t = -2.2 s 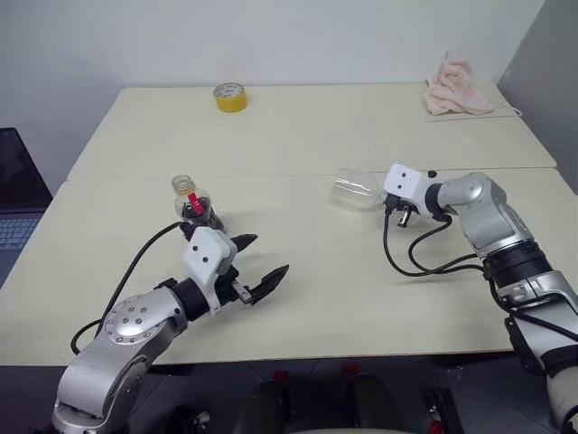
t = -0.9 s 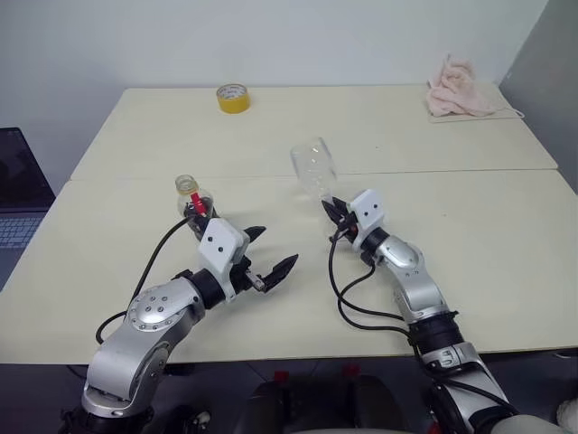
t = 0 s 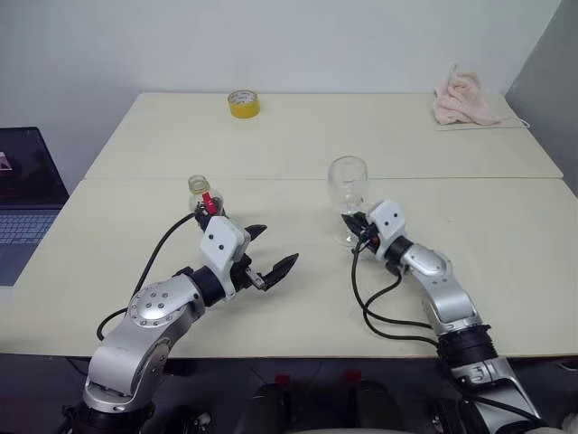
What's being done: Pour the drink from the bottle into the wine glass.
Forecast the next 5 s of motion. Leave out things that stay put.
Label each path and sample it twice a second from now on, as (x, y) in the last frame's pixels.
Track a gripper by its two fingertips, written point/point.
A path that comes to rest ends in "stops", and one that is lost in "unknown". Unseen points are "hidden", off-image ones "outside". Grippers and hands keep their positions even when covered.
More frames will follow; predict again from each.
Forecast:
clear wine glass: (349, 198) (350, 201) (350, 204) (349, 206) (344, 205) (348, 205) (352, 203) (352, 203) (355, 202) (366, 202) (366, 202)
plastic drink bottle with red label: (210, 209) (207, 211) (203, 214) (201, 216) (198, 218) (201, 216) (203, 214) (203, 212) (206, 212) (215, 209) (217, 208)
left gripper: (267, 226)/(299, 253) (268, 226)/(299, 253) (269, 225)/(300, 253) (270, 225)/(300, 253) (272, 226)/(303, 254) (273, 227)/(303, 255) (273, 227)/(303, 255) (256, 227)/(289, 251) (226, 240)/(265, 256) (202, 251)/(245, 261) (187, 229)/(231, 237)
right gripper: (341, 214)/(353, 212) (340, 217)/(353, 216) (337, 221)/(351, 221) (334, 223)/(348, 223) (331, 223)/(345, 222) (321, 250)/(346, 231) (332, 250)/(356, 230) (365, 253)/(387, 229) (431, 223)/(449, 189) (422, 200)/(435, 157) (412, 199)/(422, 149)

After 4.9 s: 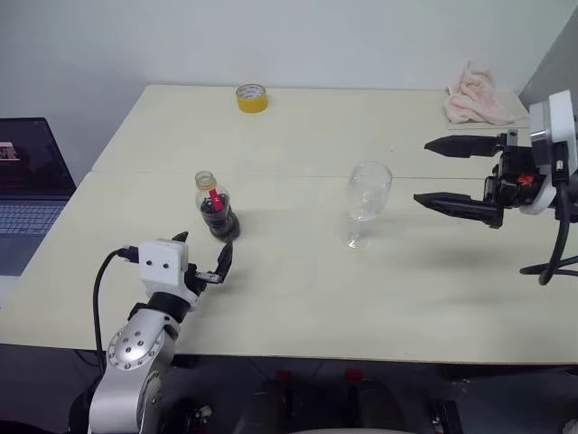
plastic drink bottle with red label: (217, 208) (216, 208) (216, 208) (215, 207) (216, 207) (227, 203) (262, 171) (297, 139) (325, 128) (337, 134) (339, 140)
left gripper: (188, 231)/(231, 240) (186, 221)/(230, 226) (192, 213)/(235, 222) (196, 206)/(237, 215) (200, 201)/(239, 209) (209, 198)/(239, 205) (246, 165)/(271, 177) (282, 132)/(304, 149) (314, 115)/(327, 139) (335, 118)/(336, 145) (343, 124)/(336, 151)
right gripper: (414, 196)/(424, 146) (405, 208)/(413, 157) (401, 209)/(411, 159) (400, 208)/(411, 158) (400, 206)/(412, 156) (404, 206)/(418, 157) (421, 215)/(439, 170) (437, 223)/(461, 183) (445, 227)/(473, 189) stops

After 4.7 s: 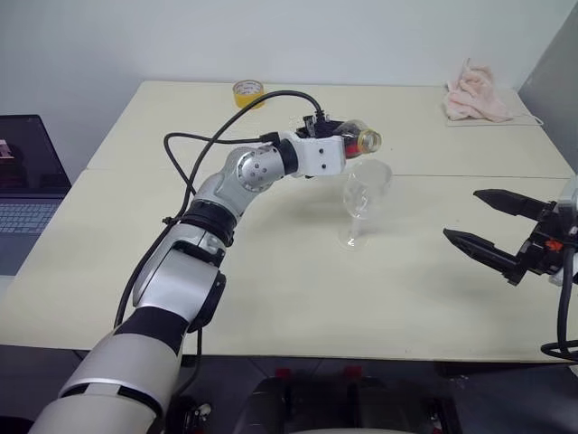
plastic drink bottle with red label: (340, 138) (338, 138) (336, 132) (339, 132) (335, 124) (335, 123) (333, 118) (331, 116) (331, 112) stops
left gripper: (341, 122)/(338, 149) (344, 123)/(335, 149) (345, 116)/(333, 142) (347, 116)/(334, 143) (346, 109)/(331, 135) (345, 108)/(331, 134) (343, 102)/(329, 129) (341, 100)/(328, 127) (340, 95)/(328, 123) stops
right gripper: (443, 231)/(473, 193) (444, 230)/(475, 192) (442, 229)/(472, 192) (437, 228)/(468, 191) (435, 229)/(465, 192) (433, 229)/(462, 192) stops

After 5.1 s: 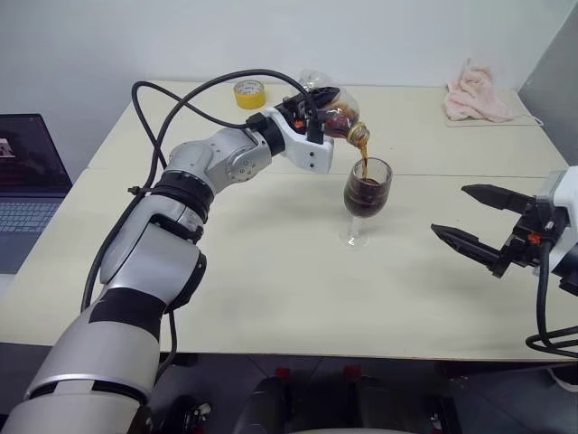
plastic drink bottle with red label: (331, 107) (331, 101) (333, 100) (333, 94) (288, 120) (217, 170) (198, 181) (178, 193) stops
left gripper: (340, 89)/(328, 118) (340, 84)/(328, 112) (342, 82)/(330, 111) (333, 76)/(334, 104) (274, 110)/(297, 127) (200, 166)/(229, 170) (181, 176)/(211, 180) (163, 186)/(192, 190) (155, 182)/(195, 188) (146, 169)/(193, 180) (138, 156)/(184, 173)
right gripper: (431, 225)/(461, 188) (429, 227)/(459, 189) (429, 226)/(459, 189) (430, 225)/(460, 188) (427, 221)/(456, 183) (418, 211)/(444, 171) (410, 206)/(432, 165) (402, 201)/(421, 159) (404, 196)/(422, 156) (407, 193)/(425, 154) (409, 193)/(426, 154)

